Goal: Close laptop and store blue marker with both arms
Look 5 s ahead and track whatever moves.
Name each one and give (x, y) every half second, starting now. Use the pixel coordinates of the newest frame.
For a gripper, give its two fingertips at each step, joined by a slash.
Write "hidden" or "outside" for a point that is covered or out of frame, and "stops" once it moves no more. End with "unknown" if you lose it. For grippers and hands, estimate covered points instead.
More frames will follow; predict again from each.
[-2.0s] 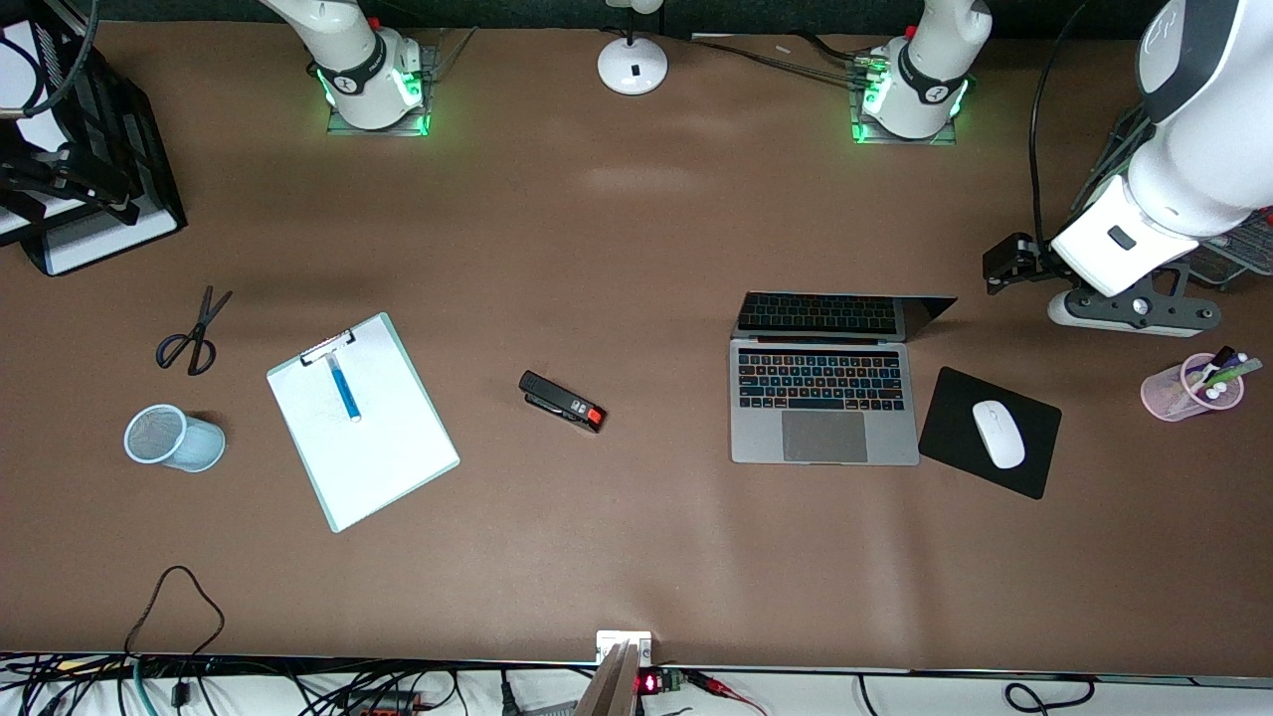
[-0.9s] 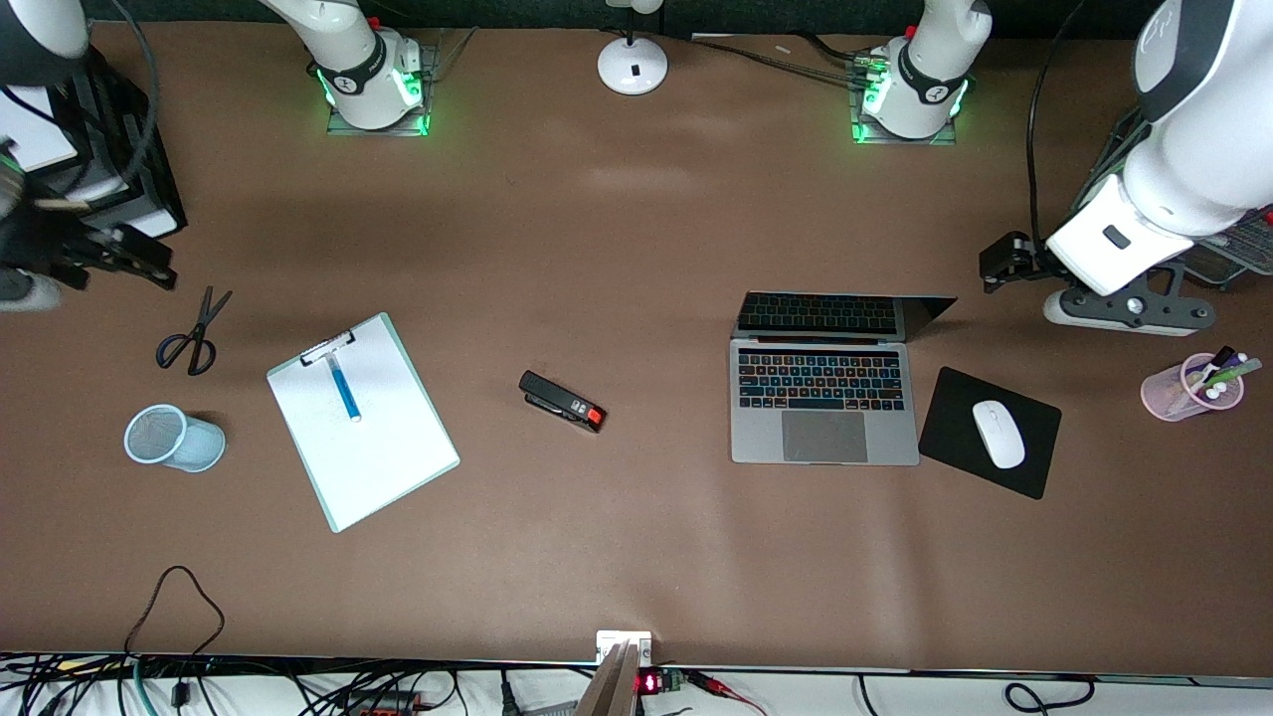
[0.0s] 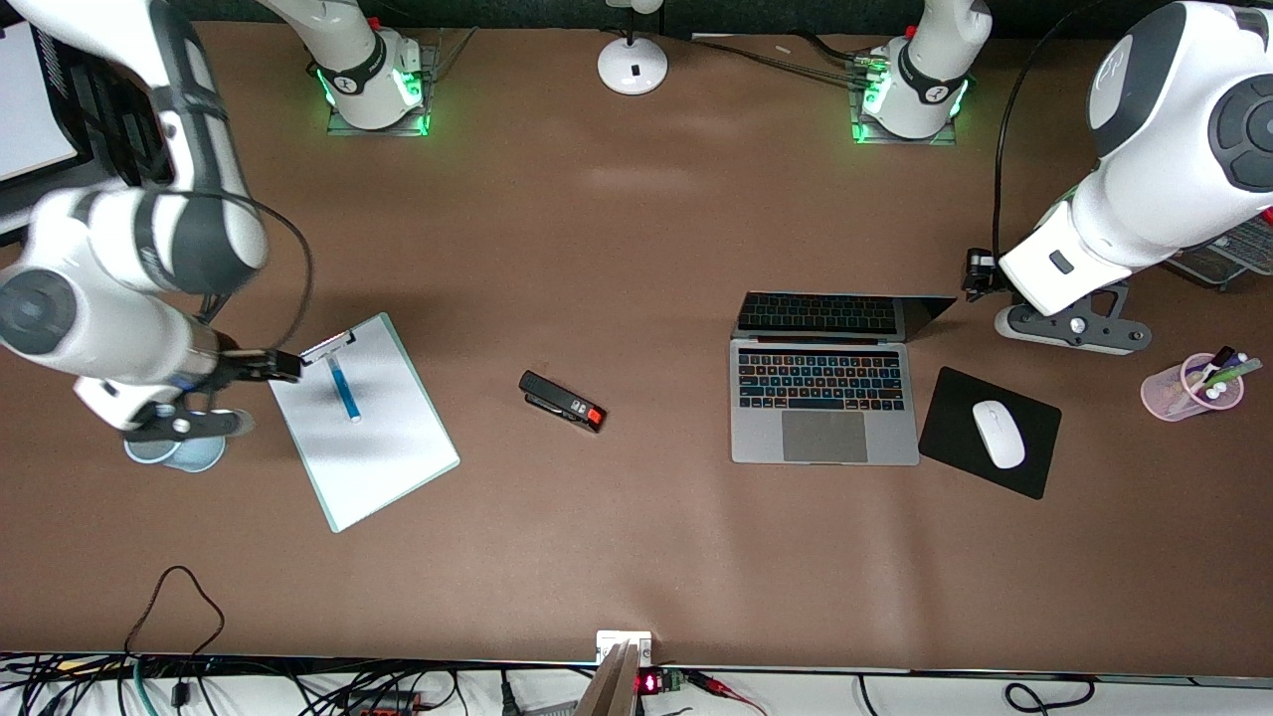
blue marker: (342, 386) (342, 386) (342, 386) (342, 386) (342, 386) (343, 385) (346, 384) (320, 399) (204, 432) (161, 421) (129, 404)
robot's left gripper: (969, 290)/(1015, 295) (989, 288)/(990, 288) (947, 258)/(947, 258) (866, 237)/(866, 237) (840, 260)/(840, 260) (845, 279)/(846, 279) (856, 303)/(857, 303) (858, 334)/(859, 334) (851, 360)/(851, 360) (854, 384)/(855, 384) (852, 403)/(853, 403)
robot's right gripper: (227, 381)/(292, 376) (283, 394)/(340, 381) (309, 415)/(362, 400) (329, 417)/(364, 407) (337, 415)/(365, 405) (342, 416)/(361, 408) (351, 417)/(361, 414) (325, 445)/(336, 441) (262, 455)/(273, 449) (212, 459)/(222, 450) (157, 432)/(165, 421)

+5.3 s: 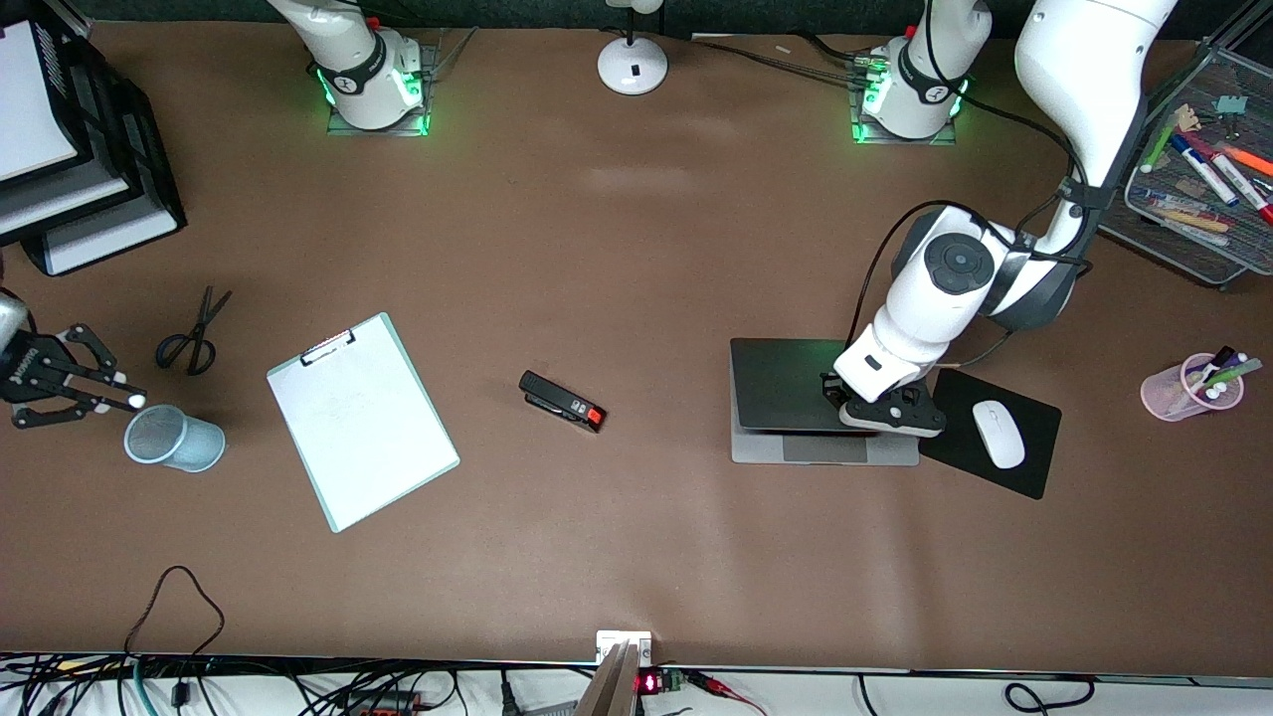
blue marker: (107, 394) (105, 398) (104, 402) (115, 408) (125, 413) (135, 418) (144, 422) (153, 430) (158, 433) (168, 438) (172, 440)
robot's left gripper: (852, 412)/(852, 412) (848, 418)/(848, 418) (844, 425)/(844, 425) (840, 433)/(840, 433) (838, 437)/(839, 437) (842, 443)/(843, 443) (868, 423)/(869, 423) (897, 375)/(902, 376) (899, 351)/(942, 358) (910, 333)/(984, 342) (956, 314)/(1034, 327)
robot's right gripper: (139, 408)/(145, 396) (126, 402)/(132, 390) (123, 414)/(130, 402) (134, 416)/(140, 404) (143, 417)/(149, 406) (150, 416)/(156, 405) (157, 428)/(163, 417) (160, 436)/(166, 425) (166, 440)/(171, 429) (161, 446)/(172, 426) (116, 466)/(150, 412)

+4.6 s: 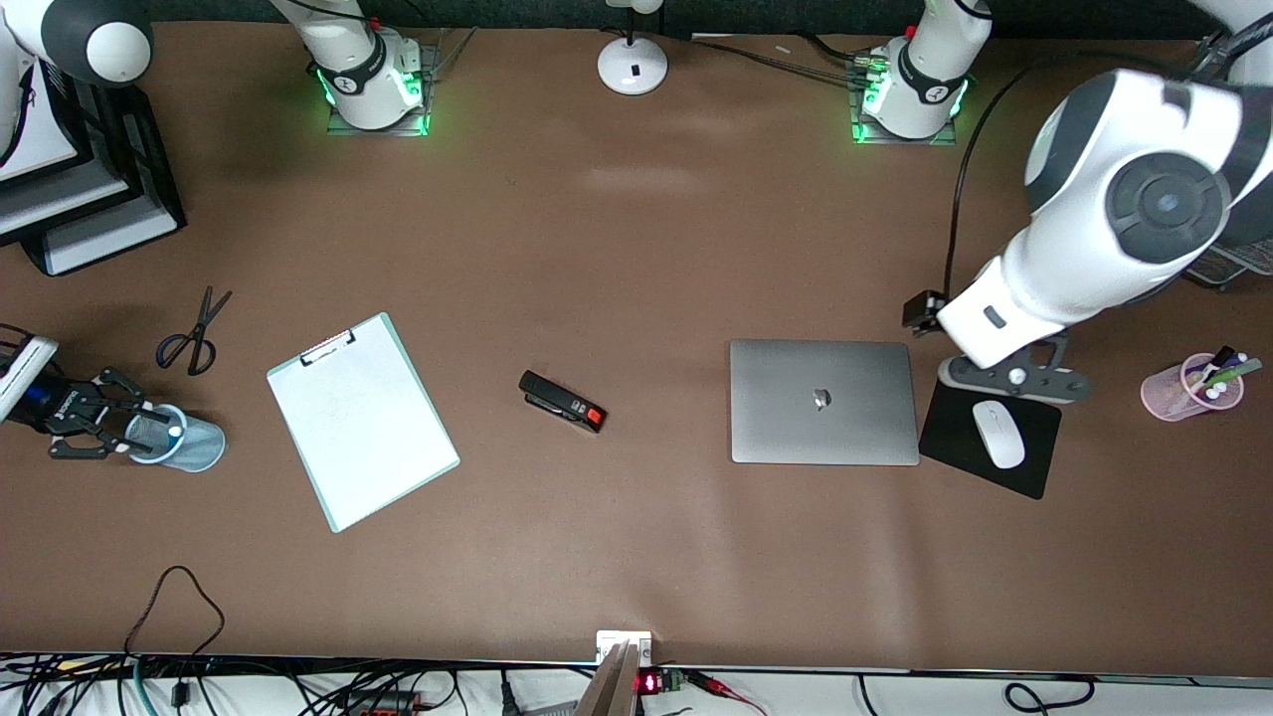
robot's left gripper: (919, 327)/(995, 336) (967, 307)/(1045, 320) (1029, 280)/(1104, 287) (1020, 261)/(1099, 271) stops
robot's right gripper: (157, 450)/(172, 423) (104, 464)/(139, 408) (69, 443)/(102, 381) (53, 428)/(86, 362) (75, 427)/(110, 365) (132, 418)/(179, 364) (160, 399)/(222, 361) (150, 344)/(220, 324) (116, 288)/(197, 283) (30, 266)/(113, 271) (36, 247)/(119, 250)

